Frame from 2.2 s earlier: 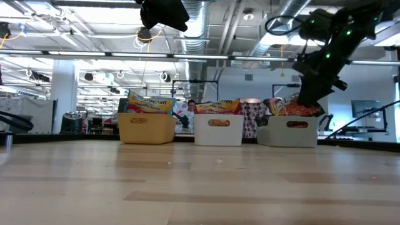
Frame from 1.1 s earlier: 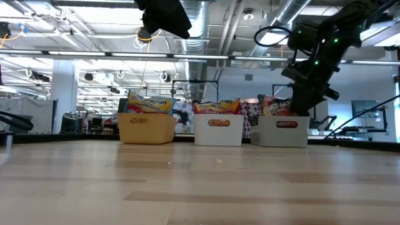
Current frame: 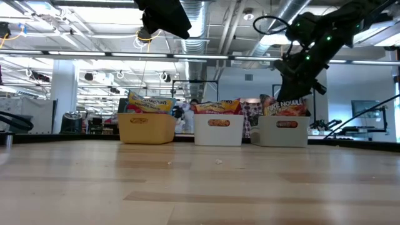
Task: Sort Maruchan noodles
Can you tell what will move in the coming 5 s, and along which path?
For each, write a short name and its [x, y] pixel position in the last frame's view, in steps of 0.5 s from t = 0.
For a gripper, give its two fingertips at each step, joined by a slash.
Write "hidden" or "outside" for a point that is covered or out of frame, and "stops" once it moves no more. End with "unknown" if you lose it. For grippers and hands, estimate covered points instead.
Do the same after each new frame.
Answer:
robot's left gripper: [189, 36]/[190, 29] [189, 36]/[190, 29] [184, 27]/[185, 19] [147, 15]/[146, 4] [122, 30]/[117, 19] [103, 46]/[93, 37] [90, 59]/[78, 51] [90, 55]/[79, 50] [92, 50]/[82, 45] [92, 48]/[82, 42] [92, 46]/[82, 40]
robot's right gripper: [275, 100]/[281, 102] [276, 107]/[282, 109] [277, 81]/[282, 85] [278, 47]/[278, 54] [285, 25]/[281, 34] [293, 18]/[286, 27] [305, 45]/[296, 53] [312, 48]/[302, 55] [306, 38]/[299, 45] [316, 46]/[309, 53] [321, 63]/[313, 69]

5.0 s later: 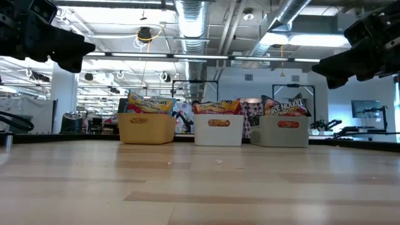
robot's left gripper: [92, 46]/[82, 40] [92, 46]/[82, 42] [92, 44]/[82, 39] [84, 43]/[71, 40] stops

